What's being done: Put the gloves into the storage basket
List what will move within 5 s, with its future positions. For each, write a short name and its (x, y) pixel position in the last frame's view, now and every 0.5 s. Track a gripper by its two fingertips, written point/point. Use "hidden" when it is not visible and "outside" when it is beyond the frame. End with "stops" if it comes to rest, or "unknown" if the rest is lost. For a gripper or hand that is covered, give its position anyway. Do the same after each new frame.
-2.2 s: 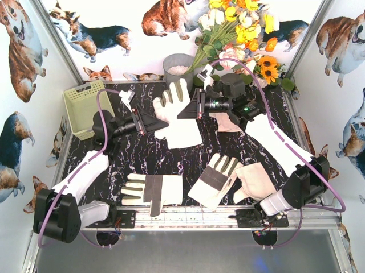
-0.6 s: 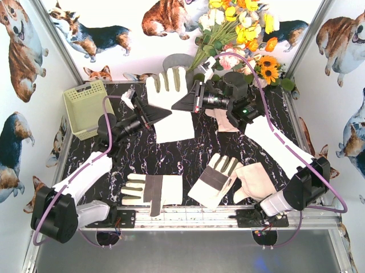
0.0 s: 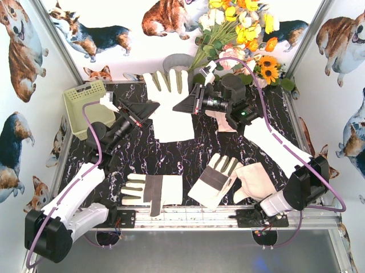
white work glove with olive finger sides: (171, 106) (168, 107) (169, 107) (165, 107) (129, 102) (101, 98) (96, 98) (95, 102) (94, 109) (91, 100) (96, 104)
robot's left gripper: (161, 110)/(159, 103) (165, 110)/(166, 103) (166, 109)/(167, 109) (164, 108)/(165, 107) (126, 103)/(127, 103) (96, 96)/(97, 95) (91, 95)/(91, 95) (92, 105)/(93, 105) (89, 116)/(90, 116) (89, 100)/(90, 100) (93, 103)/(94, 102)
robot's right gripper: (173, 109)/(173, 109) (171, 110)/(171, 110) (171, 110)/(172, 110) (169, 112)/(177, 112) (181, 120)/(193, 120) (185, 123)/(198, 124) (184, 126)/(197, 127) (182, 125)/(195, 127) stops

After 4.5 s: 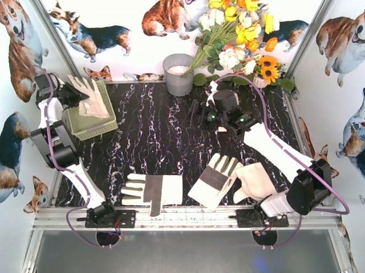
white work glove with olive finger sides: (91, 99) (96, 105) (92, 112) (103, 112) stops
light green storage basket: (91, 110) (91, 110) (91, 110) (97, 110) (101, 110) stops
robot's left gripper: (88, 98)/(88, 97) (94, 106)/(94, 105) (90, 116)/(91, 115) (100, 115)/(101, 115) (95, 117)/(103, 112) (89, 112)/(95, 110) (96, 124)/(98, 123) (95, 124)/(95, 124) (86, 112)/(90, 110) (97, 139)/(103, 136) (101, 145)/(107, 142)
robot's right gripper: (181, 125)/(193, 127) (180, 125)/(192, 127) (179, 126)/(191, 128) (179, 126)/(191, 128) (179, 124)/(191, 127) (178, 123)/(190, 126) (179, 124)/(191, 127) (179, 124)/(191, 127) (178, 140)/(190, 134) (163, 178)/(169, 166) (157, 184)/(161, 173)

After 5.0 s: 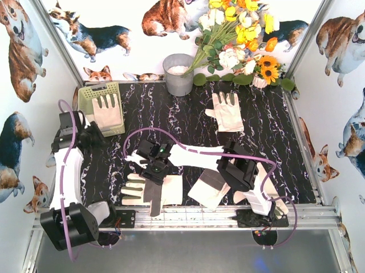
white work glove with grey band and thumb: (153, 191) (153, 186) (159, 168) (164, 168) (167, 167) (167, 158) (167, 153) stops
robot's left gripper: (102, 146)/(108, 143) (114, 164)/(119, 160) (131, 166)/(135, 163) (147, 163)/(151, 160) (151, 160)/(155, 157) (156, 143)/(161, 142) (164, 139)/(169, 137) (158, 125)/(169, 122) (126, 117)/(143, 113) (116, 123)/(132, 116) (117, 126)/(134, 120)
robot's right gripper: (158, 184)/(161, 174) (159, 175)/(160, 173) (173, 156)/(173, 156) (176, 158)/(182, 156) (179, 162)/(185, 160) (181, 165)/(183, 165) (181, 165)/(182, 165) (190, 153)/(199, 154) (227, 167)/(241, 173) (224, 175)/(232, 179) (228, 168)/(228, 168)

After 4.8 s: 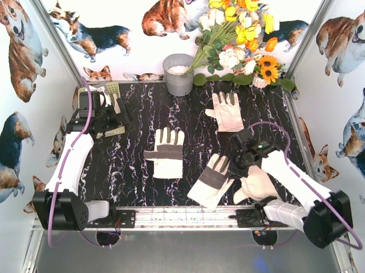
white work glove with grey band: (213, 181) (231, 169) (224, 161) (206, 158) (205, 158) (205, 158) (206, 158) (207, 158) stops
robot's left gripper: (116, 125)/(133, 119) (121, 126)/(138, 121) (127, 130)/(142, 126) (134, 138)/(148, 134) (167, 146)/(173, 145) (179, 152)/(183, 152) (184, 153)/(186, 152) (184, 153)/(187, 153) (185, 154)/(185, 154) (183, 147)/(183, 147) (180, 146)/(183, 145)
robot's right gripper: (226, 177)/(226, 177) (239, 147)/(240, 147) (209, 148)/(209, 148) (181, 149)/(190, 150) (204, 136)/(215, 140) (214, 157)/(223, 161) (216, 160)/(224, 163) (216, 163)/(222, 166) (217, 164)/(218, 164) (218, 160)/(218, 160) (218, 161)/(218, 161)

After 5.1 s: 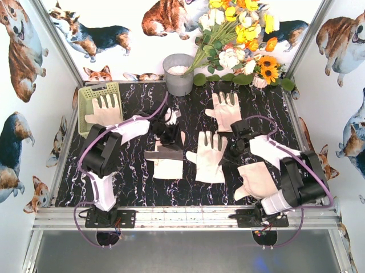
white work glove with grey band: (209, 158) (210, 159) (210, 159) (209, 159) (209, 159) (208, 159) (202, 156) (178, 148) (164, 152) (164, 154) (165, 155)
robot's left gripper: (180, 149)/(183, 149) (182, 155)/(185, 155) (186, 153)/(189, 152) (189, 151)/(191, 150) (185, 157)/(188, 157) (188, 157)/(189, 157) (185, 150)/(185, 150) (157, 142)/(157, 142) (141, 147)/(141, 147) (143, 151)/(143, 151) (144, 152)/(144, 152)
robot's right gripper: (220, 164)/(220, 164) (221, 167)/(221, 167) (221, 167)/(221, 167) (220, 168)/(220, 168) (219, 168)/(219, 168) (219, 168)/(219, 168) (218, 162)/(218, 162) (191, 154)/(191, 154) (175, 158)/(175, 158) (177, 160)/(177, 160) (176, 162)/(176, 162)

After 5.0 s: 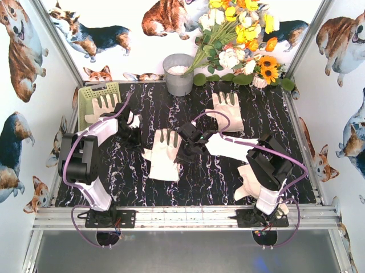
robot's left gripper: (144, 153)/(144, 153) (145, 153)/(145, 153) (139, 151)/(144, 150) (145, 147)/(150, 146) (151, 156)/(154, 155) (152, 160)/(153, 160) (152, 160)/(153, 160) (148, 157)/(154, 154) (146, 154)/(153, 151) (152, 156)/(157, 154) (158, 157)/(162, 155)
robot's right gripper: (176, 162)/(176, 162) (176, 163)/(176, 163) (177, 162)/(186, 164) (181, 159)/(190, 163) (176, 157)/(184, 161) (172, 158)/(179, 163) (171, 161)/(174, 163) (174, 163)/(175, 163) (177, 163)/(177, 163) stops

